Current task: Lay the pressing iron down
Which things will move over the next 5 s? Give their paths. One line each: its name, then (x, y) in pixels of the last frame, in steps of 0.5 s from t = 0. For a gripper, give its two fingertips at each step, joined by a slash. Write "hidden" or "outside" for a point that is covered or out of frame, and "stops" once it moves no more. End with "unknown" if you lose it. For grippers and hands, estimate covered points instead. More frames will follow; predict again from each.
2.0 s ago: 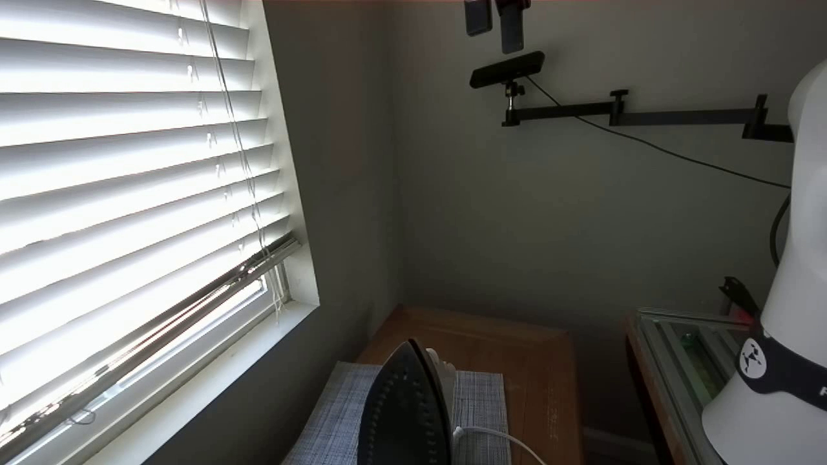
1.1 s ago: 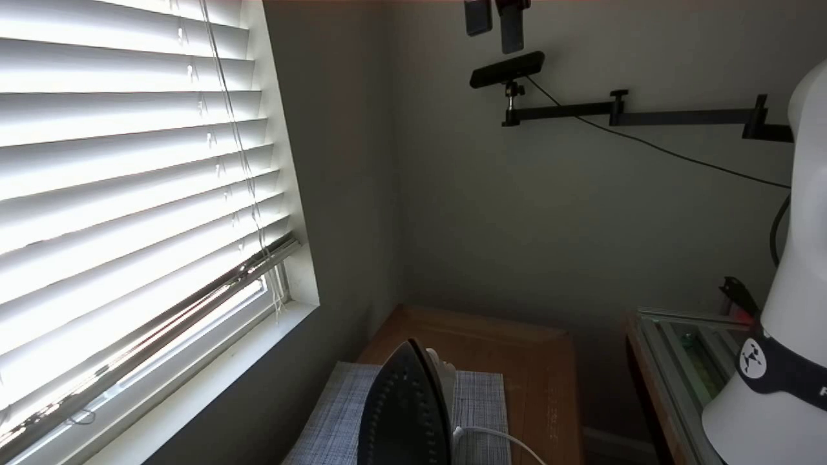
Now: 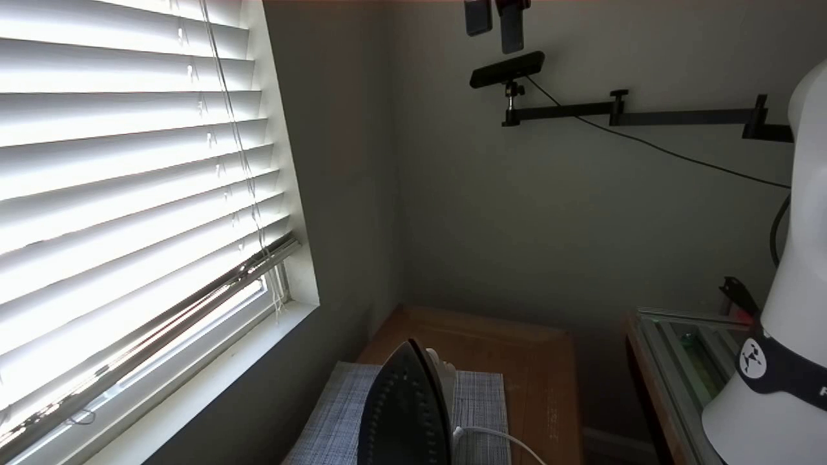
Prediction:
gripper: (513, 52)/(482, 37) (513, 52)/(482, 37) (513, 52)/(482, 37) (513, 52)/(482, 37) (513, 52)/(482, 37) (513, 52)/(482, 37) (516, 78)/(475, 72) (485, 181)/(425, 180) (481, 252)/(417, 249) (479, 260)/(416, 257) (499, 305)/(435, 302)

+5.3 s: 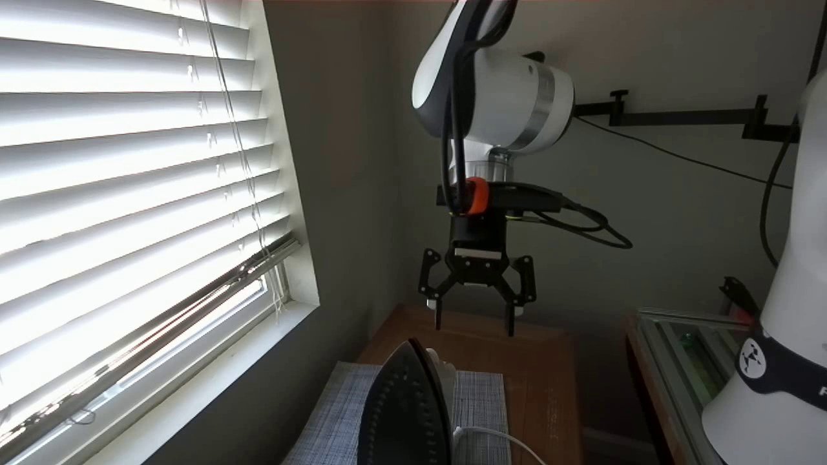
white pressing iron: (410, 416) (410, 416) (410, 416) (410, 416) (410, 416) (410, 416) (408, 413) (407, 410) (405, 408) (402, 404) (402, 390)
gripper: (507, 333)/(442, 328) (504, 367)/(440, 354) (492, 378)/(431, 359) (485, 395)/(425, 374) (473, 399)/(416, 377) (461, 402)/(406, 379) (448, 404)/(405, 386) (435, 410)/(422, 404) (431, 409)/(426, 407) (427, 407)/(423, 405) (422, 379)/(418, 378)

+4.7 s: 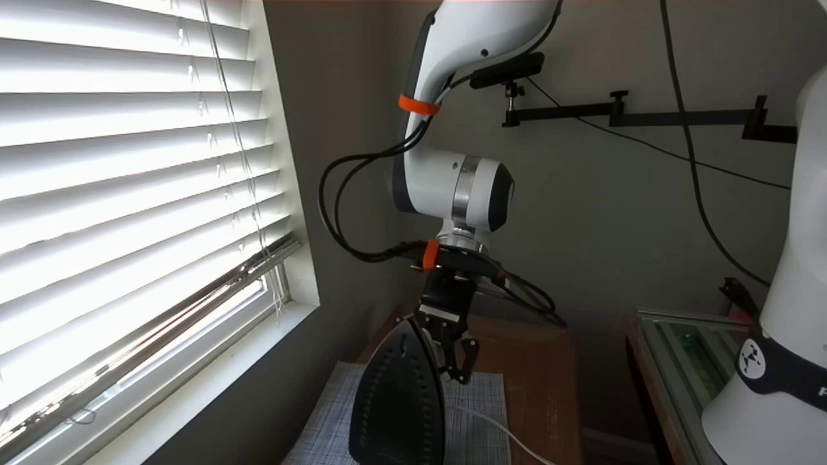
white pressing iron: (399, 400) (404, 381) (414, 381) (425, 382) (435, 384) (434, 387) (432, 389) (430, 394) (430, 401) (430, 410) (430, 413)
gripper: (423, 398)/(418, 396) (424, 364)/(419, 363) (430, 347)/(426, 346) (432, 344)/(428, 344) (442, 361)/(438, 360) (438, 365)/(433, 365) (428, 347)/(424, 347) (436, 354)/(431, 354) (433, 357)/(429, 357) (425, 367)/(421, 366) (425, 381)/(421, 380)

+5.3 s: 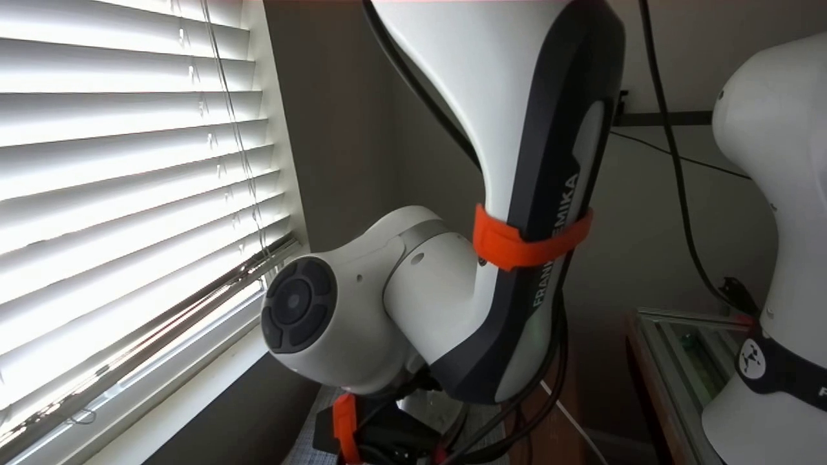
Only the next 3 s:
gripper: (423, 381)/(419, 380) (422, 383)/(417, 382) (430, 386)/(401, 382) (426, 370)/(372, 364) (436, 323)/(378, 324) (441, 294)/(380, 308) (441, 306)/(383, 334)

